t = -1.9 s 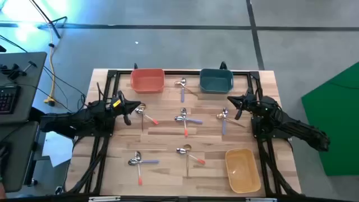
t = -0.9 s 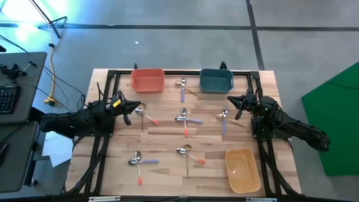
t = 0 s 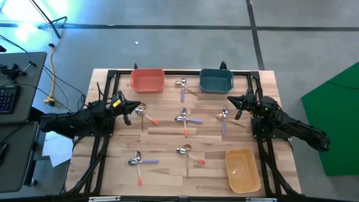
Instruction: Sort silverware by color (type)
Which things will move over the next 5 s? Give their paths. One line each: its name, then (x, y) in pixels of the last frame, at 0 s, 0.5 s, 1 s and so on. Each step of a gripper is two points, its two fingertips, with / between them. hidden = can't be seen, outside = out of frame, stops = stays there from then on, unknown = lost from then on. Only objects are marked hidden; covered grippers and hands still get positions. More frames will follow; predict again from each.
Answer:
purple-handled spoon: (188, 120) (188, 120) (188, 120) (188, 120) (188, 120) (188, 120) (188, 118) (186, 103) (183, 84) (187, 94) (211, 128)
robot's left gripper: (141, 102)/(141, 103) (140, 102)/(141, 102) (142, 103)/(142, 103) (143, 102)/(143, 102) (143, 100)/(143, 100) (142, 98)/(142, 98) (141, 97)/(141, 97) (137, 91)/(137, 92) (133, 91)/(134, 91) (138, 94)/(138, 94) (138, 95)/(138, 95)
robot's right gripper: (228, 97)/(228, 97) (228, 97)/(228, 97) (225, 99)/(225, 99) (216, 102)/(217, 101) (198, 112)/(199, 107) (188, 123)/(189, 118) (187, 121)/(187, 121) (185, 103)/(185, 103) (181, 82)/(181, 81) (187, 96)/(187, 96) (211, 131)/(211, 131)

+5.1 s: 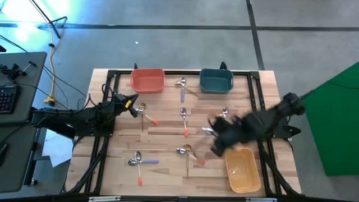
purple-handled spoon: (216, 135) (239, 160) (240, 167) (240, 171) stops
robot's left gripper: (138, 95)/(138, 95) (138, 95)/(138, 95) (138, 95)/(138, 95) (141, 99)/(141, 99) (144, 105)/(144, 105) (145, 107)/(145, 108) (146, 112)/(146, 112) (149, 112)/(149, 112) (148, 115)/(148, 117) (145, 113)/(144, 118) (145, 114)/(145, 115)
robot's right gripper: (220, 138)/(220, 137) (238, 161)/(238, 160) (238, 167)/(239, 167) (241, 171)/(243, 170) (238, 167)/(241, 163) (208, 150)/(208, 149) (187, 131)/(187, 131) (185, 112)/(185, 112) (187, 102)/(187, 102) (188, 100)/(188, 100) (188, 98)/(188, 98)

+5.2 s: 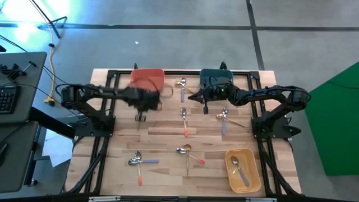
red-handled spoon: (148, 106) (145, 74) (147, 78) (149, 82) stops
robot's left gripper: (146, 106)/(146, 106) (144, 75)/(144, 75) (146, 80)/(146, 80) (147, 83)/(147, 83) (147, 81)/(148, 83) (151, 71)/(154, 74) (156, 72)/(158, 75) stops
robot's right gripper: (188, 98)/(188, 98) (188, 102)/(188, 102) (188, 103)/(188, 103) (188, 100)/(188, 100) (190, 94)/(190, 94) (190, 87)/(191, 83) (187, 89)/(189, 85) (185, 87)/(187, 84) (187, 88)/(188, 85) (187, 89)/(188, 86) (186, 90)/(187, 88)

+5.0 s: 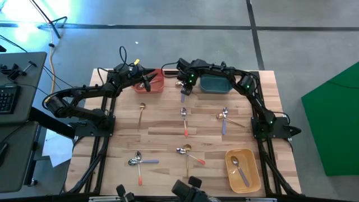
gold spoon: (187, 88) (195, 83) (203, 78) (212, 78) (217, 80) (218, 82) (218, 82) (215, 85) stops
robot's left gripper: (155, 70)/(157, 73) (155, 71)/(157, 74) (155, 71)/(157, 74) (155, 72)/(157, 76) (156, 73)/(158, 76) (159, 76)/(160, 79) (159, 77)/(161, 80) (160, 78)/(162, 81) (163, 85)/(164, 88) (163, 112)/(163, 113) (151, 134)/(151, 135)
robot's right gripper: (186, 90)/(187, 88) (184, 89)/(184, 89) (200, 78)/(200, 77) (211, 81)/(211, 81) (216, 80)/(216, 80) (217, 82)/(217, 82) (217, 82)/(217, 82) (216, 81)/(217, 78) (206, 89)/(206, 89) (199, 104)/(199, 104) (197, 111)/(197, 111)

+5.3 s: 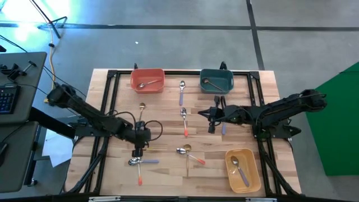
purple-handled spoon: (144, 162) (144, 162) (144, 162) (143, 161) (144, 158) (147, 149) (154, 134) (164, 125) (169, 120) (176, 119) (185, 118)
red-handled spoon: (139, 168) (139, 168) (139, 168) (139, 168) (139, 166) (139, 160) (139, 151) stops
robot's left gripper: (148, 140)/(148, 144) (147, 148)/(147, 155) (147, 156)/(146, 163) (146, 156)/(145, 163) (145, 155)/(145, 157) (150, 145)/(150, 146) (159, 134)/(159, 135) (169, 123)/(169, 124) (171, 117)/(171, 119) (173, 114)/(173, 115) (173, 114)/(173, 115)
robot's right gripper: (198, 113)/(198, 113) (199, 117)/(199, 117) (199, 117)/(199, 117) (200, 116)/(200, 116) (200, 116)/(200, 116) (200, 116)/(200, 116) (200, 116)/(200, 116) (196, 121)/(197, 118) (178, 129)/(182, 120) (168, 124)/(172, 117) (174, 118)/(174, 118)

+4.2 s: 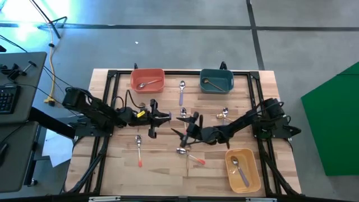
purple-handled spoon: (170, 120) (179, 118) (189, 117) (202, 122) (230, 151) (245, 166) (245, 167) (245, 168) stops
robot's left gripper: (171, 116)/(171, 117) (173, 114)/(173, 115) (172, 114)/(173, 116) (166, 113)/(167, 117) (164, 112)/(164, 117) (164, 112)/(164, 117) (164, 112)/(164, 117) (164, 112)/(164, 117) (164, 112)/(164, 117) (165, 113)/(165, 118) (166, 118)/(165, 123)
robot's right gripper: (172, 128)/(176, 118) (171, 120)/(173, 117) (179, 117)/(179, 117) (207, 130)/(207, 130) (239, 169)/(239, 169) (250, 180)/(250, 180) (250, 178)/(250, 178) (251, 180)/(251, 180) (249, 179)/(251, 177) (241, 163)/(243, 160) (211, 144)/(211, 143)

